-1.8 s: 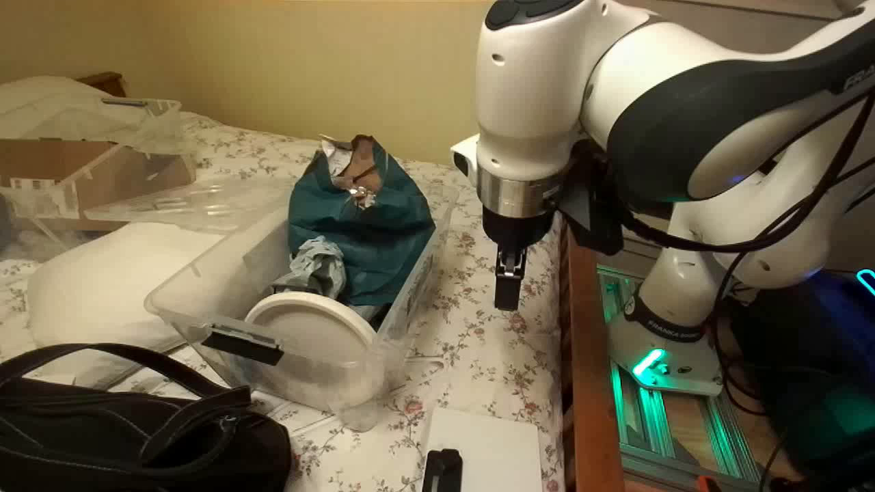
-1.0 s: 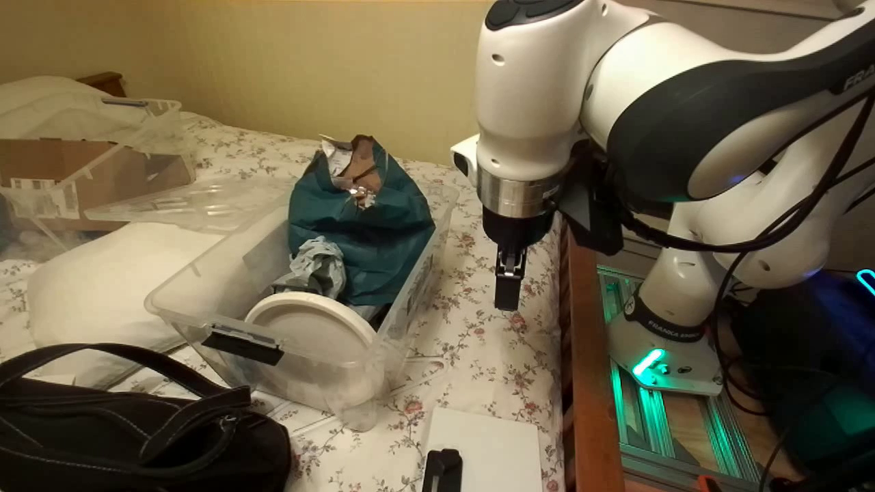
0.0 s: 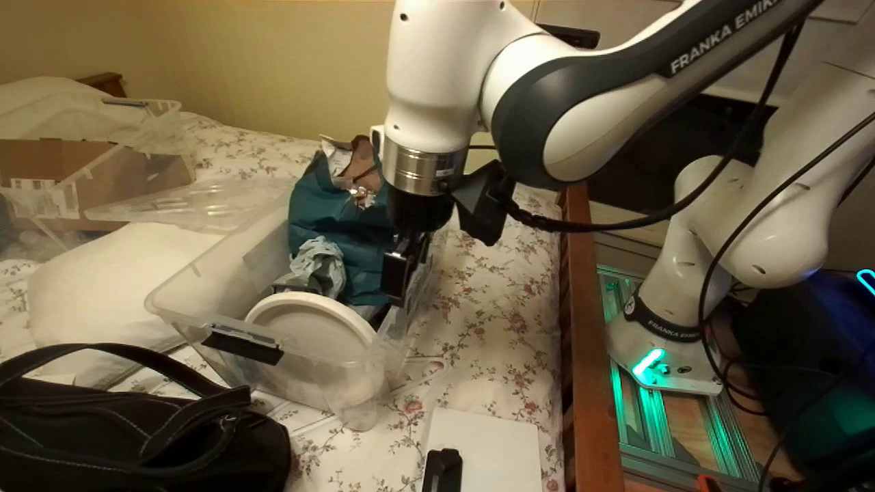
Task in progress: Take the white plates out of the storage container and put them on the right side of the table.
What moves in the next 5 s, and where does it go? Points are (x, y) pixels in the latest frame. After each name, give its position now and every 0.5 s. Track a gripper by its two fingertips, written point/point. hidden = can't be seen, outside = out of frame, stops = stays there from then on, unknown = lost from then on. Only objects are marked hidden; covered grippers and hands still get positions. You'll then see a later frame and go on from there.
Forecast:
stack of white paper plates: (313, 350) (313, 350) (313, 350) (311, 348) (310, 346) (301, 312) (308, 250) (322, 214) (362, 189) (416, 166) (449, 152)
gripper: (417, 261)/(396, 301) (368, 278)/(339, 315) (344, 288)/(324, 310) (334, 290)/(315, 310) (322, 297)/(316, 303) (307, 271)/(303, 274) (336, 173)/(330, 174) (342, 174)/(336, 175) (395, 94)/(390, 92) (468, 99)/(464, 97) (499, 126)/(495, 123)

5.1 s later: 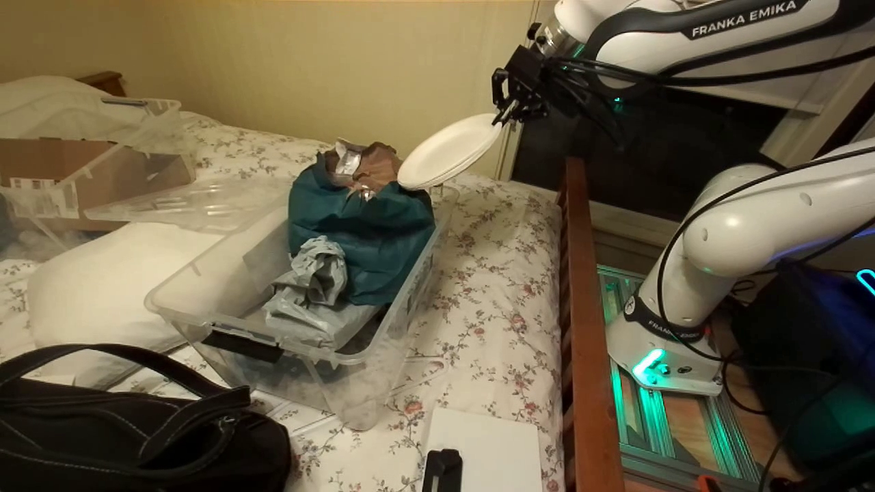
stack of white paper plates: (450, 152) (472, 147) (487, 153) (493, 161) (487, 158) (488, 161) (508, 187) (521, 208) (534, 219) (537, 225) (537, 225)
gripper: (498, 125)/(495, 122) (511, 109)/(508, 106) (530, 124)/(528, 121) (526, 135)/(524, 132) (522, 134)/(520, 131) (519, 136)/(518, 133) (538, 165)/(536, 162) (555, 189)/(553, 187) (577, 199)/(572, 195) (593, 203)/(575, 188) (616, 174)/(592, 153)

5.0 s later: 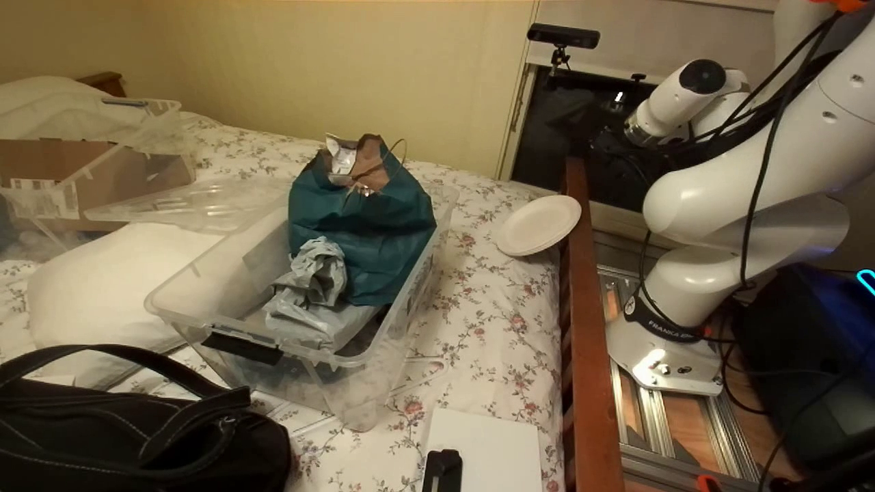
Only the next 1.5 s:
gripper: (616, 174)/(592, 153) (646, 147)/(616, 130) (650, 156)/(614, 145) (651, 153)/(615, 144)

